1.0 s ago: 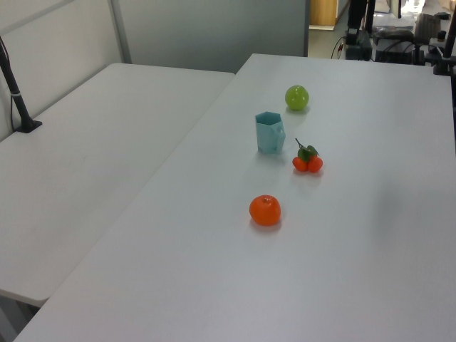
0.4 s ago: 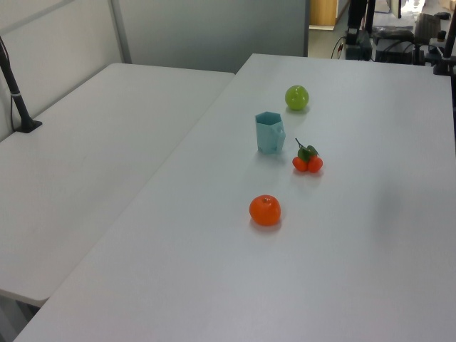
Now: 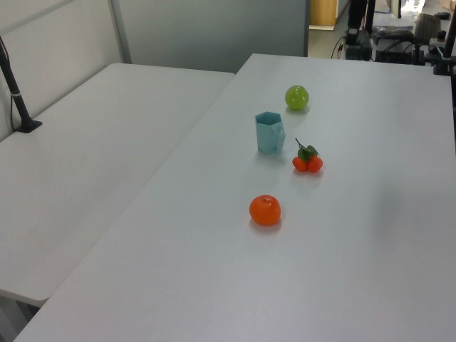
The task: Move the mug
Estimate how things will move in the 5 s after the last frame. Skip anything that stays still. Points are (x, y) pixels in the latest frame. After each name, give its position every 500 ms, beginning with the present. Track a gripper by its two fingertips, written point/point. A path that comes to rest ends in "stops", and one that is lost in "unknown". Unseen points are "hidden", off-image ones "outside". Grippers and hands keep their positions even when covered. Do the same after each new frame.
teal hexagonal mug: (270, 133) (270, 133) (270, 133) (270, 133) (270, 133) (270, 133) (270, 133) (269, 133) (266, 131) (264, 121) (270, 87)
gripper: (352, 34)/(349, 44) (347, 45)/(335, 54) (317, 69)/(293, 75) (298, 94)/(275, 103) (292, 114)/(269, 124) (291, 123)/(269, 134) (288, 134)/(271, 143) (285, 140)/(275, 145) (282, 141)/(277, 144) (280, 135)/(275, 138) (285, 97)/(279, 100)

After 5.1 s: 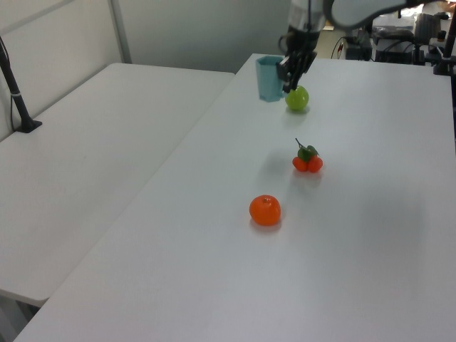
teal hexagonal mug: (271, 78) (321, 80) (365, 104) (372, 122) (366, 135) (367, 142) (372, 143) stops
gripper: (293, 88)/(288, 90) (348, 80)/(346, 84) (392, 101)/(393, 104) (395, 118)/(396, 121) (390, 137)/(390, 141) (389, 142)/(389, 146) (392, 139)/(391, 151) (400, 97)/(400, 110) (404, 48)/(401, 60) (386, 48)/(378, 59) (350, 47)/(342, 56)

